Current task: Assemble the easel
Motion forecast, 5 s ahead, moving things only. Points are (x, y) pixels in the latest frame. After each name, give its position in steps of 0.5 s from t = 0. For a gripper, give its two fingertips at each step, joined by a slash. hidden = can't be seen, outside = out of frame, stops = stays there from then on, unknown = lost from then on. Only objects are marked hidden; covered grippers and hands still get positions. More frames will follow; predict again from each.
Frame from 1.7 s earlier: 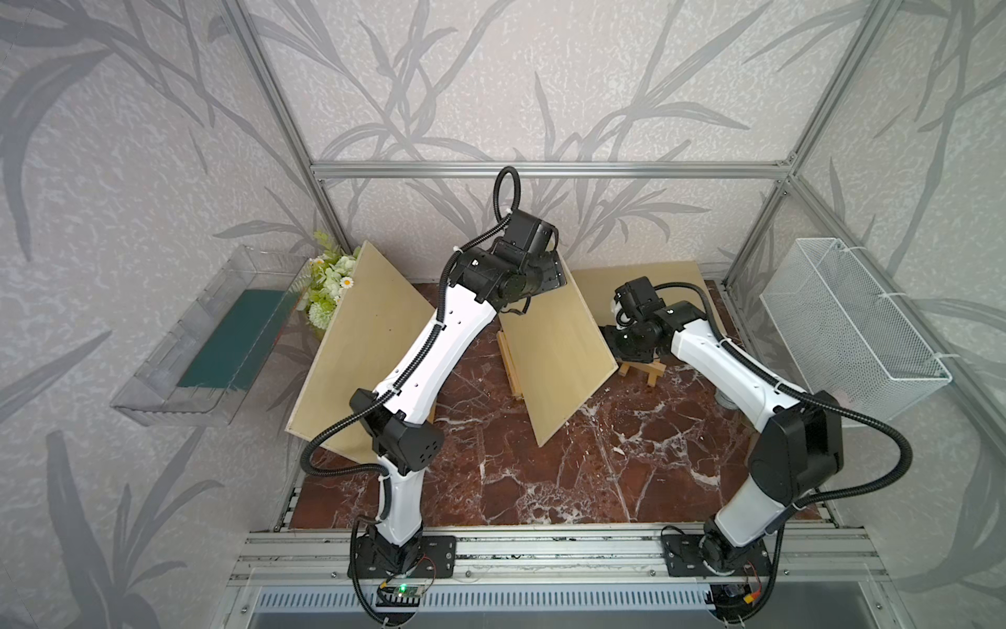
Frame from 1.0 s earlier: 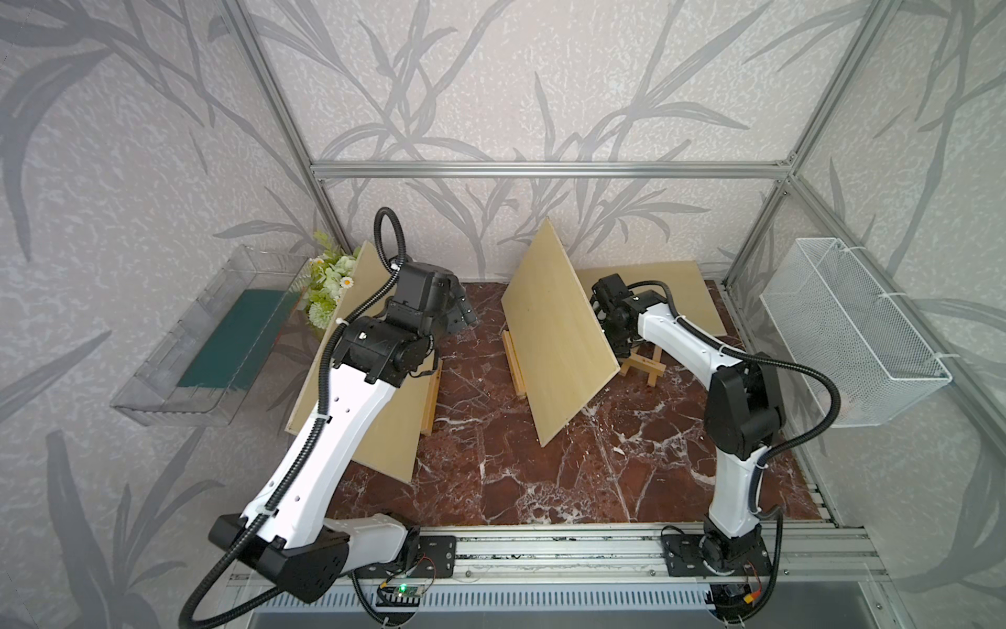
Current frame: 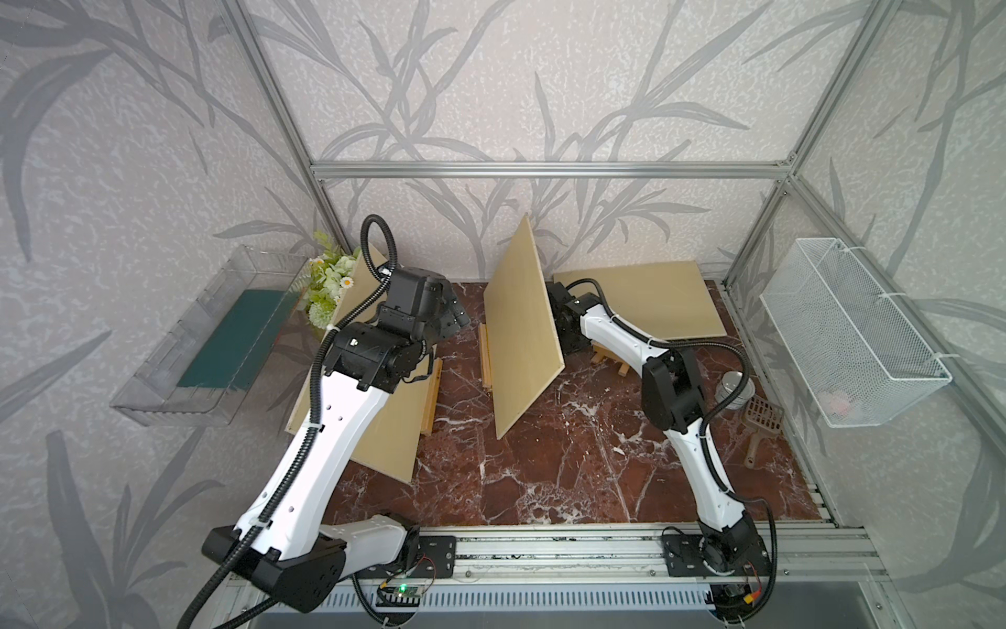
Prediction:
light plywood board: (519, 327) (500, 328) (497, 329) (497, 329) (497, 329) (497, 329) (496, 328) (484, 324) stops
small wooden easel: (512, 343) (497, 344) (494, 344) (494, 344) (494, 344) (494, 344) (493, 344) (479, 343) stops
left gripper: (459, 302)/(468, 326) (458, 299)/(467, 324) (518, 271)/(520, 300) (616, 351)/(603, 378) (627, 428)/(611, 450) (606, 427)/(593, 452) (597, 436)/(581, 462) (592, 435)/(577, 462) (587, 432)/(572, 459) (588, 430)/(574, 457) (605, 417)/(590, 444)
right gripper: (547, 322)/(553, 343) (530, 329)/(535, 349) (561, 334)/(563, 354) (618, 323)/(616, 343) (624, 329)/(620, 349) (581, 349)/(580, 369) (532, 341)/(535, 362) (517, 319)/(524, 340) (522, 317)/(529, 337) (550, 307)/(552, 326) (604, 318)/(602, 338)

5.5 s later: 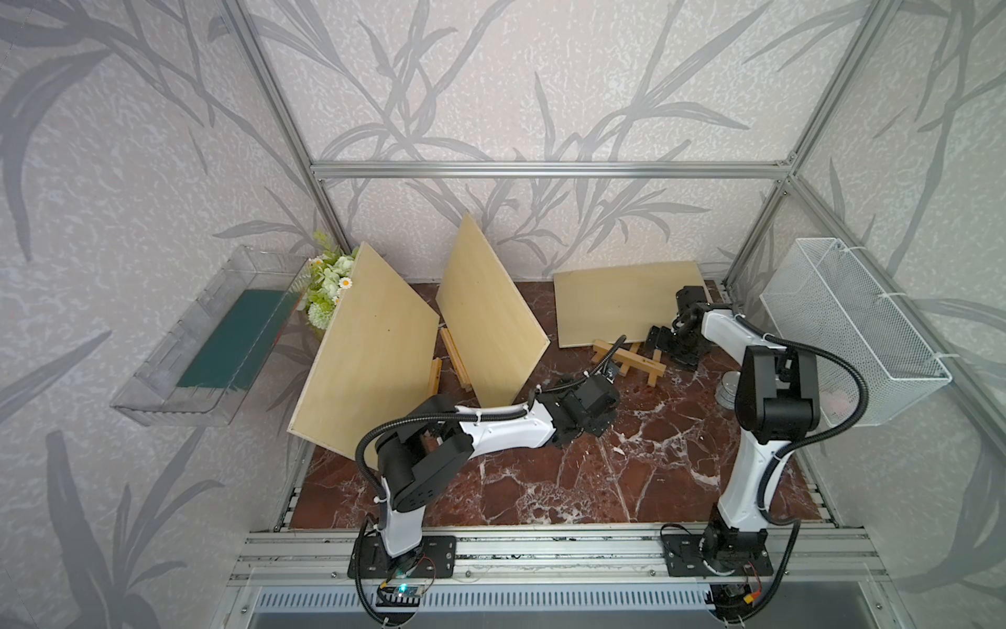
light plywood board: (633, 303) (630, 324) (629, 346) (629, 346) (629, 346) (629, 346) (629, 346) (625, 348) (621, 355) stops
small wooden easel: (637, 344) (613, 360) (596, 370) (596, 373) (596, 373) (594, 377) (592, 378) (591, 379) (585, 387) stops
left gripper: (616, 403)/(602, 429) (614, 400)/(602, 428) (608, 397)/(596, 426) (607, 396)/(596, 424) (611, 392)/(599, 422) (632, 381)/(617, 407) (627, 383)/(612, 409) (622, 384)/(608, 410) (620, 384)/(606, 410) (611, 384)/(598, 411) (599, 385)/(586, 412)
right gripper: (652, 332)/(648, 351) (626, 360)/(622, 378) (628, 360)/(624, 379) (679, 322)/(669, 341) (673, 333)/(663, 354) (672, 335)/(662, 357) (680, 334)/(670, 355) (680, 343)/(670, 363) (666, 360)/(655, 381) (676, 340)/(664, 362) (652, 300)/(648, 320)

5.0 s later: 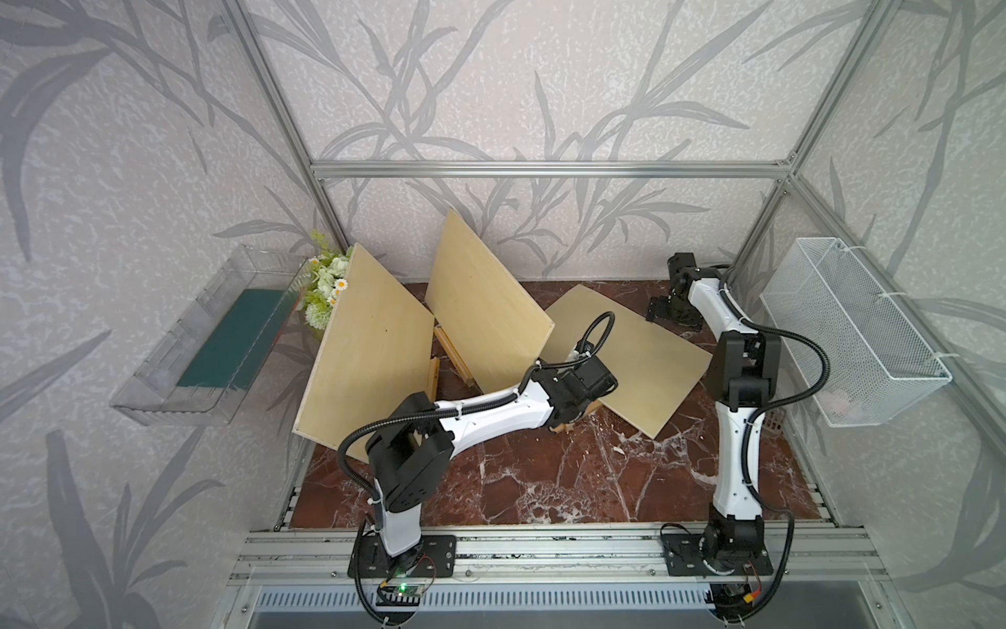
light plywood board: (619, 355) (619, 355) (618, 355) (618, 355) (618, 355) (618, 355) (615, 365) (607, 381) stops
small wooden easel: (583, 388) (583, 388) (583, 388) (583, 388) (583, 388) (583, 388) (580, 390) hidden hidden (558, 399) (555, 401)
left gripper: (599, 385)/(586, 412) (599, 385)/(586, 412) (597, 387)/(585, 414) (597, 387)/(585, 414) (597, 387)/(584, 414) (596, 387)/(583, 414) (592, 386)/(579, 413) (587, 388)/(573, 416) (581, 391)/(567, 418) (561, 409)/(549, 434) (547, 417)/(534, 442)
right gripper: (652, 300)/(648, 319) (651, 302)/(648, 324) (651, 310)/(648, 332) (651, 306)/(648, 327) (654, 304)/(649, 324) (658, 298)/(653, 317) (661, 320)/(656, 338) (665, 344)/(660, 363) (667, 346)/(660, 365) (668, 337)/(662, 357) (666, 335)/(660, 355)

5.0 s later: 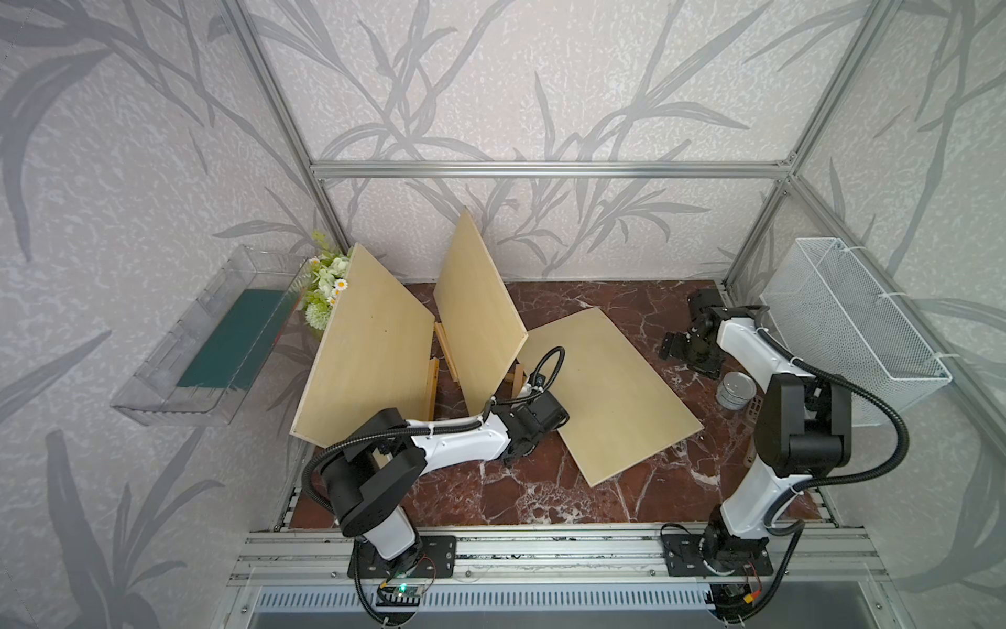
light plywood board: (605, 388) (611, 388) (633, 387) (643, 391) (631, 390) (621, 389) (615, 375) (614, 361) (618, 354) (660, 290) (670, 256)
small wooden easel: (555, 401) (561, 399) (582, 402) (593, 403) hidden hidden hidden hidden (605, 401) (614, 403) (624, 402)
left gripper: (547, 417)/(534, 442) (560, 407)/(549, 431) (573, 400)/(563, 424) (575, 396)/(566, 420) (573, 395)/(565, 419) (569, 395)/(561, 417) (567, 394)/(560, 415) (568, 394)/(562, 414) (572, 395)/(566, 414) (584, 391)/(577, 408) (594, 388)/(586, 404)
right gripper: (666, 335)/(660, 355) (671, 326)/(665, 348) (668, 326)/(660, 347) (666, 335)/(658, 356) (665, 352)/(656, 373) (664, 360)/(653, 381) (659, 347)/(650, 359) (649, 334)/(643, 340) (643, 332)/(639, 338) (681, 286)/(680, 294) (689, 260)/(690, 270)

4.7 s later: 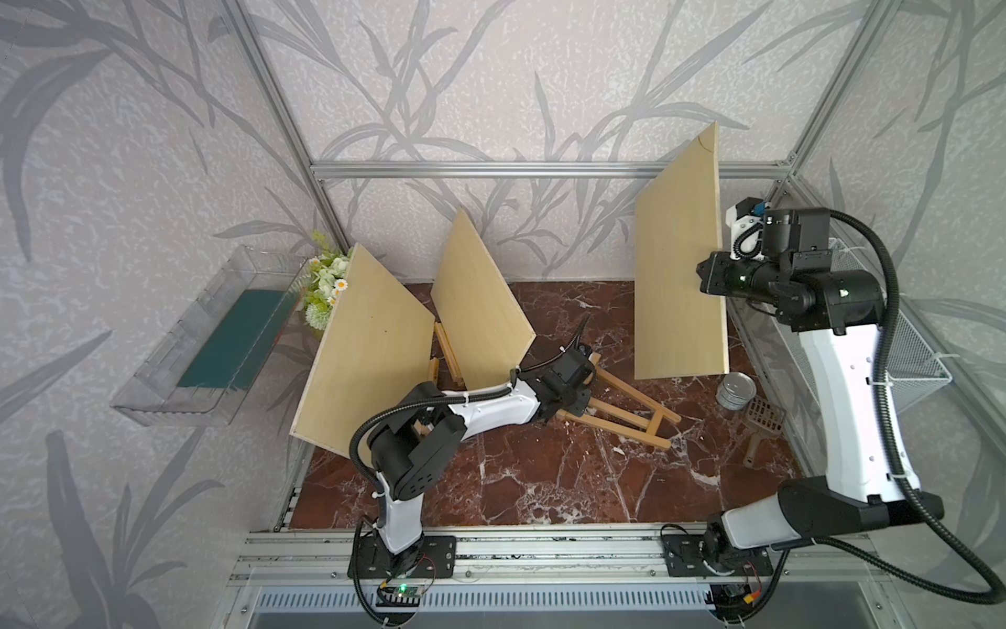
light plywood board: (677, 263) (665, 251) (653, 240) (641, 228) (689, 255) (712, 305) (692, 328) (664, 341) (644, 341) (658, 340) (709, 330)
small wooden easel: (618, 404) (629, 400) (640, 397) (651, 393) (627, 358) (624, 319) (630, 255) (632, 209) (634, 227) (598, 228) (580, 222)
left gripper: (589, 390)/(582, 406) (597, 387)/(589, 402) (604, 385)/(597, 398) (611, 382)/(605, 395) (588, 364)/(584, 377) (581, 334)/(578, 346) (582, 275)/(579, 289) (589, 224)/(583, 241) (594, 242)/(588, 258) (561, 247)/(557, 263) (547, 246)/(544, 263)
right gripper: (698, 266)/(698, 275) (684, 257)/(684, 267) (670, 248)/(671, 258) (656, 239)/(657, 250) (690, 274)/(691, 285) (707, 305)/(707, 316) (697, 318)/(697, 329) (670, 334)/(672, 345) (650, 339)/(653, 350) (662, 334)/(666, 345) (705, 319)/(706, 330)

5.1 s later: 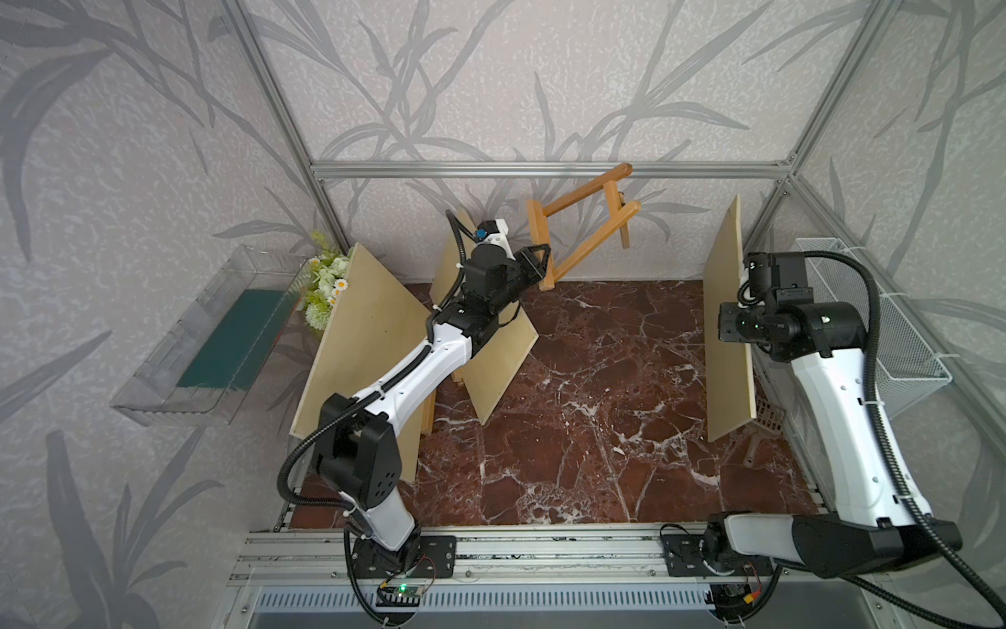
light plywood board: (728, 326) (723, 319) (725, 306) (719, 292) (705, 277) (690, 263) (655, 301) (633, 329) (623, 334) stops
small wooden easel: (582, 225) (646, 286) (628, 321) (615, 341) (608, 343) (601, 345) (604, 350) (606, 354) hidden (600, 355) (600, 355)
left gripper: (549, 248)/(545, 266) (602, 299)/(599, 314) (592, 339)/(592, 353) (585, 360)/(587, 375) (581, 361)/(585, 375) (578, 361)/(584, 376) (584, 361)/(589, 378) (604, 363)/(604, 386) (624, 365)/(615, 398) (559, 325)/(559, 360) (462, 308)/(476, 338)
right gripper: (720, 313)/(720, 324) (718, 311)/(718, 322) (721, 298)/(721, 309) (722, 287)/(723, 297) (721, 279)/(721, 288) (719, 270)/(720, 278) (674, 298)/(677, 306) (644, 316)/(647, 324) (631, 314)/(635, 322) (623, 297)/(629, 310) (629, 274)/(638, 294)

